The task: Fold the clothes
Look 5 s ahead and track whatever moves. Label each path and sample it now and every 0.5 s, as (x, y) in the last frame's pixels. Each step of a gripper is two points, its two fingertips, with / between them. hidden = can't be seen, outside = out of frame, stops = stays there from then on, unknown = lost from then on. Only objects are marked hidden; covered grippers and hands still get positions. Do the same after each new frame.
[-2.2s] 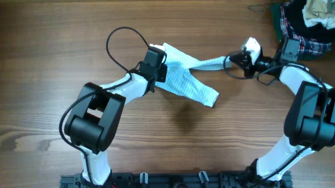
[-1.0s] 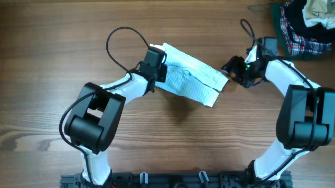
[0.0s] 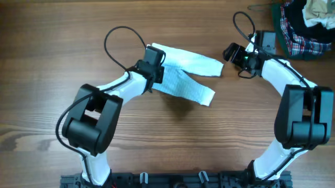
light blue striped pants: (180, 72) (171, 73) stops
robot's left gripper: (149, 70)/(155, 71) (133, 80)/(151, 83) (122, 79)/(133, 78) (129, 77)/(137, 76) (134, 81)/(137, 81) (136, 81)/(136, 81) (129, 81)/(143, 80) (127, 82)/(136, 78) (128, 84)/(131, 81) (136, 87)/(138, 80) (135, 88)/(136, 85)
robot's right gripper: (224, 53)/(242, 63) (209, 74)/(226, 81) (192, 101)/(206, 106) (196, 97)/(209, 103) (194, 97)/(206, 101) (195, 100)/(202, 102) (193, 92)/(209, 96) (196, 92)/(215, 105) (195, 83)/(204, 96) (197, 84)/(200, 102) (194, 85)/(197, 102)

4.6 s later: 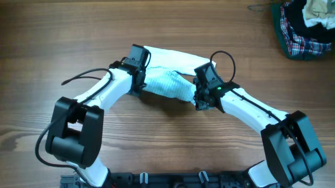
light blue striped pants: (170, 73) (170, 73) (170, 73) (169, 73) (169, 74) (169, 81) (170, 91) (175, 81) stops
robot's left gripper: (136, 86)/(137, 80) (135, 87)/(136, 85) (136, 87)/(136, 87) (136, 88)/(136, 88) (136, 88)/(136, 88) (130, 97)/(130, 97) (130, 105)/(130, 105) (132, 87)/(132, 87) (133, 87)/(133, 87) (135, 81)/(135, 81) (134, 82)/(134, 81)
robot's right gripper: (196, 84)/(198, 101) (193, 86)/(196, 102) (194, 86)/(199, 104) (192, 99)/(196, 111) (193, 102)/(193, 103) (207, 105)/(207, 105) (210, 113)/(210, 113) (208, 90)/(208, 91) (209, 95)/(209, 95) (210, 85)/(210, 85) (211, 100)/(211, 100)

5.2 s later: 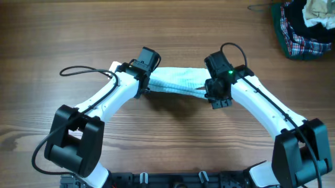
robot's left gripper: (134, 83)/(134, 83) (133, 83)/(134, 83) (133, 83)/(133, 83) (136, 82)/(136, 81) (132, 87)/(139, 71) (129, 89)/(134, 76) (129, 89)/(134, 76) (129, 89)/(134, 76) (129, 89)/(134, 76) (129, 89)/(134, 76) (137, 81)/(137, 80)
robot's right gripper: (212, 98)/(212, 98) (210, 95)/(210, 95) (210, 91)/(210, 91) (207, 88)/(207, 88) (200, 55)/(210, 76) (204, 67)/(208, 69) (204, 72)/(208, 74) (206, 76)/(206, 76) (209, 84)/(209, 84) (203, 80)/(216, 90) (202, 78)/(216, 82)

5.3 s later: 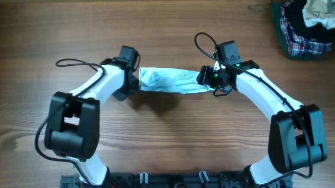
light blue striped pants: (176, 80) (176, 80) (174, 81) (181, 80) (189, 79) (189, 78) (188, 76) (188, 76) (187, 76) (181, 76) (176, 76)
robot's left gripper: (125, 94)/(127, 91) (115, 96)/(125, 84) (115, 97)/(125, 84) (114, 97)/(125, 84) (114, 96)/(125, 83) (115, 96)/(125, 83) (120, 90)/(120, 89) (152, 65)/(152, 65) (163, 74)/(163, 74) (159, 81)/(159, 81) (162, 81)/(162, 81)
robot's right gripper: (198, 79)/(213, 83) (207, 72)/(218, 80) (202, 76)/(209, 80) (219, 80)/(219, 80) (216, 77)/(216, 78) (184, 71)/(184, 71) (200, 67)/(200, 67) (214, 69)/(215, 69) (214, 69)/(214, 69) (187, 67)/(188, 67) (174, 68)/(174, 68)

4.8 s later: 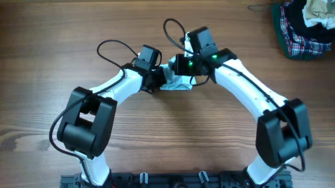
light blue striped pants: (176, 76) (176, 77) (175, 77) (175, 77) (173, 77) (167, 77) (182, 63) (221, 29) (252, 2) hidden hidden
robot's left gripper: (162, 81)/(162, 81) (161, 82)/(161, 82) (143, 82)/(143, 82) (139, 79)/(139, 79) (145, 68)/(145, 68) (145, 68)/(145, 68) (144, 68)/(144, 68) (144, 68)/(144, 68) (144, 68)/(144, 68) (143, 68)/(143, 68) (144, 63)/(144, 63)
robot's right gripper: (174, 68)/(174, 68) (169, 68)/(179, 69) (170, 64)/(183, 67) (194, 68)/(208, 70) (183, 79)/(193, 81) (184, 80)/(185, 80) (195, 65)/(195, 65) (233, 5)/(233, 5) outside outside outside

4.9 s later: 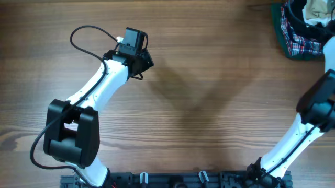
robot's left gripper: (144, 63)/(144, 63) (143, 62)/(143, 62) (146, 62)/(146, 62) (146, 61)/(146, 61) (138, 66)/(159, 56) stops
robot's right gripper: outside outside outside outside outside outside (240, 8)/(229, 45) outside (221, 88)/(225, 59) (224, 102)/(240, 78) (231, 95)/(262, 83)

